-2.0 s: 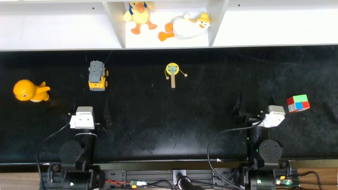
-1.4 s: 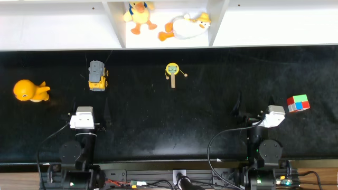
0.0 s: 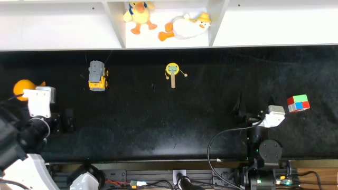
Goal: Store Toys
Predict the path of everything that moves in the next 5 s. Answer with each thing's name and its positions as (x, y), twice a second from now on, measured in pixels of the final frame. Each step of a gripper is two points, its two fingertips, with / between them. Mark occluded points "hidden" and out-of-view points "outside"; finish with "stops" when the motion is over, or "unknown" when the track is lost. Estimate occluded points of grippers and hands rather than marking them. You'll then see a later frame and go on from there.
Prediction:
orange dinosaur toy: (31, 91) (31, 91) (31, 91) (31, 91) (31, 91) (31, 91) (31, 91) (27, 86) (17, 65) (15, 49) (21, 42)
robot's left gripper: (51, 106)/(79, 107) (13, 113)/(44, 111) outside/(25, 102) (8, 95)/(35, 96) (8, 93)/(35, 93) (8, 92)/(35, 91) (16, 93)/(33, 92) (19, 91)/(22, 91) (7, 72)/(9, 72) (9, 52)/(11, 51) (14, 43)/(16, 42)

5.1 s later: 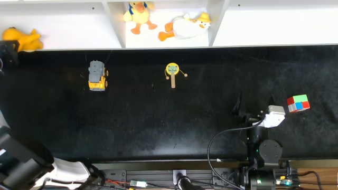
orange dinosaur toy: (22, 40) (29, 34) (34, 30) (31, 32) (30, 31) (32, 28) (34, 26) (35, 24) stops
robot's left gripper: (14, 42)/(17, 42) (21, 37)/(23, 36) (27, 32)/(30, 32) (25, 36)/(27, 36) (24, 35)/(26, 34) (27, 29)/(29, 29) (27, 28)/(29, 28) (30, 24)/(33, 24) (19, 25)/(43, 21) (19, 25)/(45, 21) (22, 30)/(47, 25)

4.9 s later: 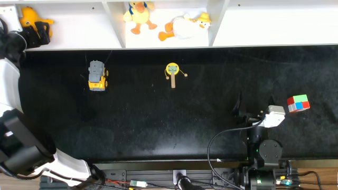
grey and yellow toy truck: (98, 75) (98, 75) (98, 75) (98, 75) (97, 75) (95, 74) (93, 73) (91, 66) (88, 51) (90, 40) (92, 30)
robot's left gripper: (21, 28)/(47, 24) (20, 38)/(47, 33) (31, 59)/(60, 55) (77, 74)/(102, 72) (84, 79)/(107, 77) (85, 82)/(104, 79) (88, 80)/(98, 78) (80, 72)/(91, 71) (80, 60)/(91, 58) (81, 37)/(92, 34) (85, 34)/(95, 32)

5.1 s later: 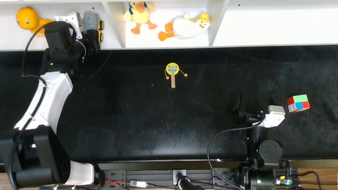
robot's left gripper: (84, 34)/(96, 32) (80, 43)/(104, 38) (74, 57)/(101, 53) (67, 75)/(96, 73) (77, 96)/(105, 96) stops
robot's right gripper: (241, 92)/(269, 96) (241, 92)/(269, 96) (241, 92)/(269, 96) (241, 92)/(269, 96) (241, 92)/(269, 96) (241, 92)/(269, 96) (241, 92)/(269, 96) (228, 94)/(255, 97) (192, 104)/(220, 104) (170, 98)/(197, 96) (168, 84)/(193, 86)

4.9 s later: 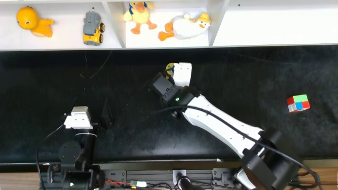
yellow rattle drum: (173, 73) hidden hidden hidden hidden hidden hidden (247, 52) (241, 34) (237, 23) (237, 22)
robot's right gripper: (170, 87)/(196, 89) (164, 83)/(189, 83) (162, 82)/(186, 80) (166, 83)/(182, 81) (174, 82)/(176, 82) (199, 79)/(202, 79) (234, 80)/(237, 80) (248, 69)/(250, 69) (245, 41)/(248, 40) (237, 31)/(240, 30) (230, 32)/(242, 29)

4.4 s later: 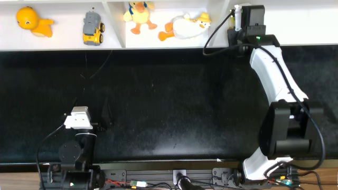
robot's right gripper: (239, 32)/(241, 32) (234, 31)/(238, 30) (227, 42)/(253, 37) (239, 86)/(268, 82) (239, 88)/(268, 84) (270, 101)/(300, 103) (296, 121)/(326, 123) (292, 109)/(319, 108) (284, 103)/(309, 99) (284, 104)/(306, 103) (289, 103)/(304, 102)

